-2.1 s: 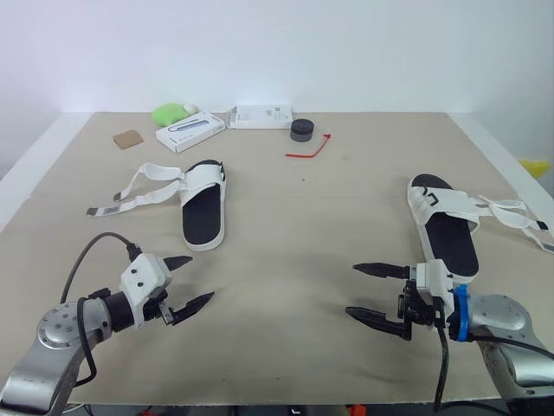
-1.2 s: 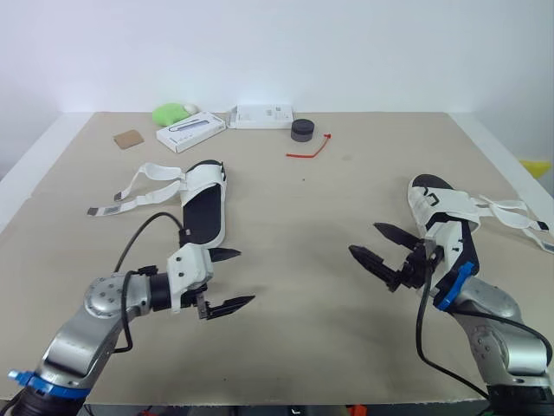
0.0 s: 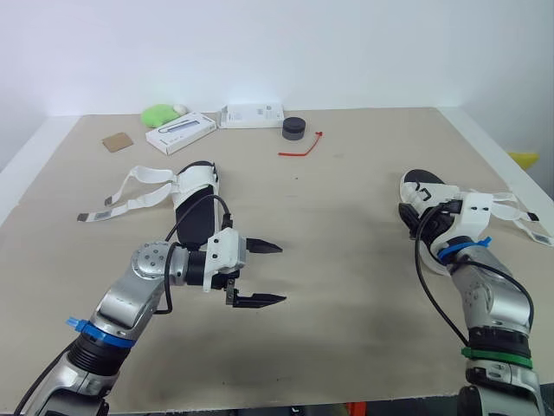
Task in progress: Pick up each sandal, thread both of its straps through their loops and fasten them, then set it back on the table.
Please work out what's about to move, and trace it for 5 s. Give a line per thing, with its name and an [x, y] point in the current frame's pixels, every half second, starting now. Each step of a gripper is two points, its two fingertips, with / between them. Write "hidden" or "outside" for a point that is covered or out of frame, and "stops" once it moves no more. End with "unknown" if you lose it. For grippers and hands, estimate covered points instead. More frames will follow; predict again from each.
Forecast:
white sandal with black insole: [442, 217] [415, 216] [348, 213] [303, 261] [305, 260] [304, 262] [304, 261] stops
left gripper: [283, 250]/[287, 297] [274, 242]/[279, 289] [257, 233]/[263, 279] [239, 250]/[242, 300] [236, 253]/[240, 303] [241, 257]/[243, 303] [246, 257]/[247, 285] [251, 256]/[250, 267] [255, 259]/[254, 263] [258, 263]/[257, 267] [258, 263]/[257, 267]
right gripper: [424, 199]/[399, 205] [397, 206]/[389, 211] [338, 218]/[332, 223] [313, 279]/[309, 285] [317, 274]/[314, 287] [317, 261]/[320, 297] [320, 249]/[321, 272] [323, 238]/[323, 247] [319, 219]/[319, 223] [311, 199]/[314, 205] [308, 192]/[322, 206]

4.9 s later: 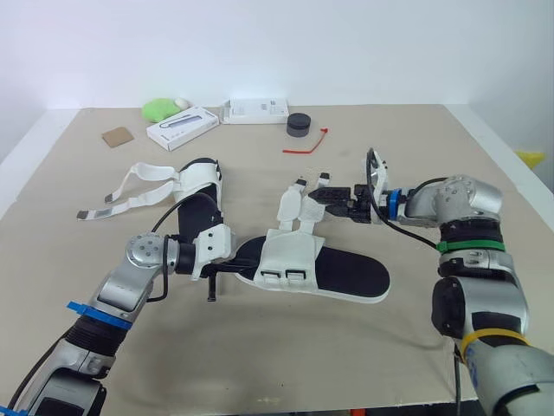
white sandal with black insole: [307, 259] [307, 259] [309, 258] [310, 257] [309, 263] [309, 263] [309, 263] [309, 262] [308, 259] [306, 254] [305, 247]
right gripper: [308, 193]/[322, 208] [308, 185]/[323, 200] [301, 185]/[309, 194] [293, 185]/[295, 188] [292, 268]/[293, 271] [298, 248]/[305, 277] [324, 268]/[325, 315] [300, 284]/[296, 317] [293, 286]/[285, 310] [288, 280]/[285, 290] [287, 244]/[287, 247]

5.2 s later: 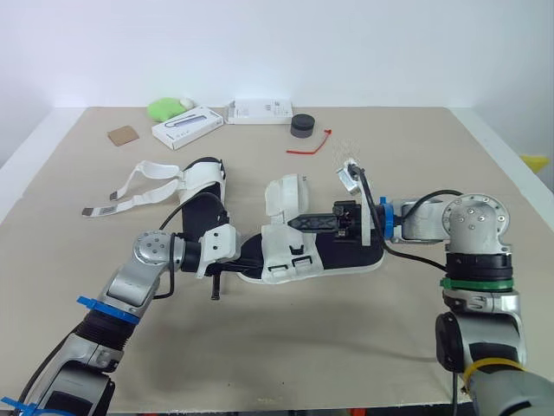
right gripper: [287, 222]/[288, 224] [288, 224]/[289, 227] [290, 227]/[291, 229] [296, 233]/[297, 235] [295, 234]/[296, 237] [290, 230]/[291, 232] [292, 231]/[293, 233] [295, 232]/[296, 235] [296, 232]/[297, 235] [295, 229]/[296, 232] [293, 222]/[294, 225]

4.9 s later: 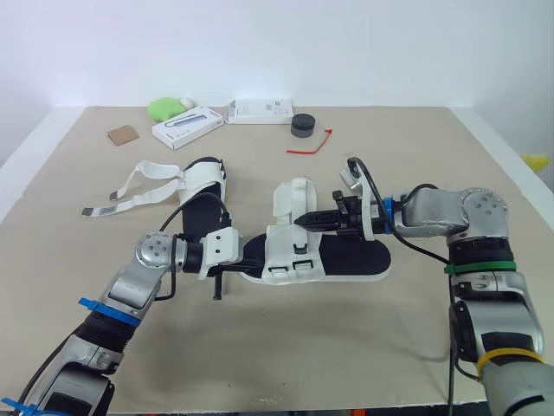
white sandal with black insole: [310, 248] [310, 248] [311, 249] [312, 251] [317, 257] [320, 262] [320, 261] [320, 260] [317, 256] [312, 253] [311, 251]
right gripper: [293, 221]/[294, 224] [294, 226]/[295, 229] [296, 230]/[297, 233] [297, 235]/[297, 238] [300, 243]/[301, 245] [302, 247]/[303, 250] [297, 241]/[298, 243] [297, 236]/[298, 239] [300, 239]/[301, 242] [296, 236]/[297, 238] [294, 233]/[295, 236]

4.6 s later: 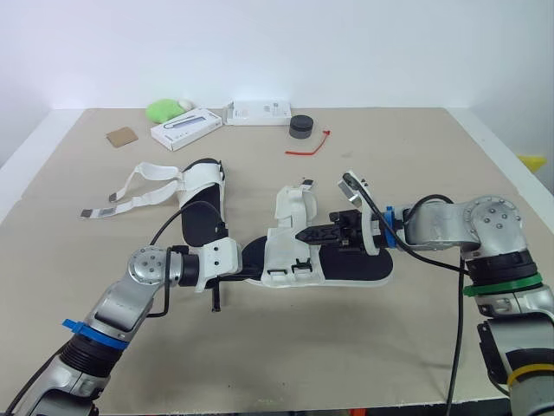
white sandal with black insole: [311, 252] [312, 251] [313, 250] [314, 253] [317, 257] [319, 260] stops

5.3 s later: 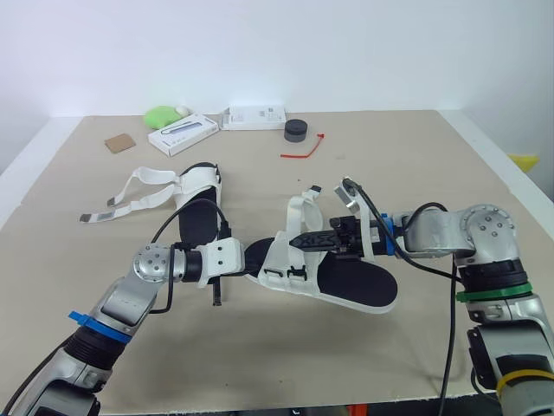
white sandal with black insole: [316, 263] [317, 264] [317, 265] [317, 266] [315, 266] [312, 262] [311, 257] [309, 252] stops
right gripper: [288, 242]/[289, 244] [298, 250]/[299, 252] [293, 246]/[294, 249] [295, 259]/[296, 262] [322, 245]/[316, 264] [335, 230]/[327, 257] [326, 226]/[322, 249] [318, 223]/[318, 241] [306, 230]/[308, 242] [293, 244]/[294, 247] [284, 251]/[285, 254]

